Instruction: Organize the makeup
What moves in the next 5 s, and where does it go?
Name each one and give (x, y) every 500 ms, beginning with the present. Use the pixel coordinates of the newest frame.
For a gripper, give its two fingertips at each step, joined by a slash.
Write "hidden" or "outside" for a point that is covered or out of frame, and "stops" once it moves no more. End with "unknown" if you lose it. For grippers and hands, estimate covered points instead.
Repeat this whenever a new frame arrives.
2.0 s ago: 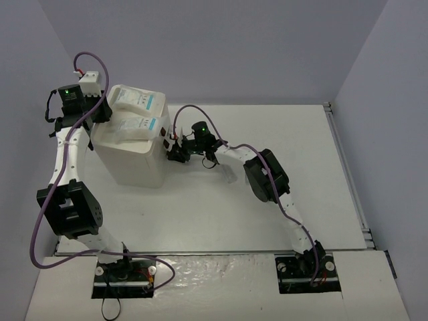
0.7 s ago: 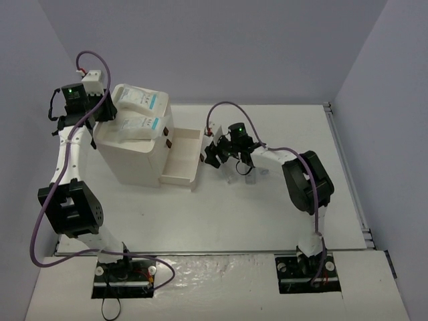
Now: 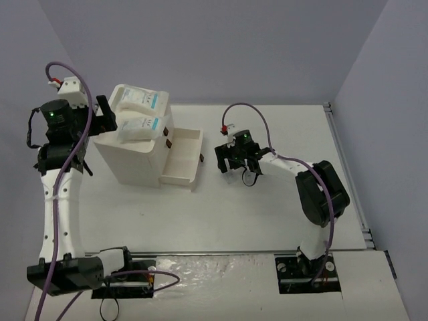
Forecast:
clear plastic bottle: (228, 172) (228, 172) (201, 144) (182, 159) (172, 165) stops
clear plastic bottle: (250, 173) (250, 173) (250, 173) (250, 173) (250, 173) (250, 173) (250, 173) (231, 160) (195, 147) (185, 149) (186, 155)
robot's left gripper: (87, 119)/(116, 115) (106, 164)/(134, 163) (102, 169)/(131, 167) (99, 170)/(128, 166) (99, 170)/(128, 166) (101, 170)/(130, 167) stops
robot's right gripper: (219, 167)/(234, 160) (223, 172)/(231, 169) (201, 149)/(210, 147) (177, 149)/(190, 148) (229, 150)/(247, 150) (249, 169)/(265, 170) (244, 172)/(256, 172) (230, 170)/(239, 169) (182, 140)/(191, 137) (183, 149)/(197, 143) (258, 143)/(275, 142)

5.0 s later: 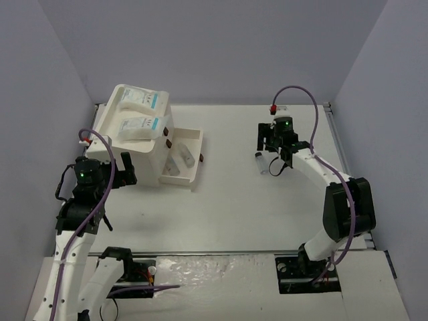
white drawer with brown tab: (182, 159) (182, 159) (182, 159) (182, 159) (182, 159) (182, 159) (182, 159) (177, 158) (160, 157) (152, 156) (151, 156)
clear bottle with black cap: (261, 163) (260, 163) (239, 156) (195, 142) (193, 146) (192, 147) (191, 146) (191, 146) hidden hidden hidden
robot's left gripper: (103, 170)/(131, 167) (103, 170)/(132, 167) (104, 170)/(133, 167) (104, 170)/(132, 167) (106, 169)/(134, 167) (101, 116)/(131, 114) (100, 112)/(117, 109) (110, 111)/(114, 111) (109, 112)/(113, 112) (109, 112)/(113, 112) (94, 100)/(119, 98)
robot's right gripper: (258, 143)/(275, 142) (257, 162)/(267, 162) (230, 157)/(237, 155) (186, 134)/(193, 132) (183, 141)/(198, 135) (217, 139)/(232, 129) (209, 165)/(216, 152) (197, 164)/(202, 150) (178, 162)/(182, 147) (166, 166)/(170, 152) (191, 127)/(206, 111)

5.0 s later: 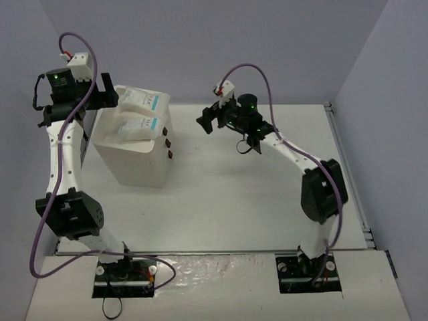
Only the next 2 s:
robot's left gripper: (92, 98)/(117, 97) (68, 121)/(103, 119) (85, 176)/(118, 175) (90, 188)/(122, 186) unknown
robot's right gripper: (195, 121)/(212, 106) (272, 117)/(304, 117) (310, 141)/(342, 149) (309, 147)/(340, 154) unknown

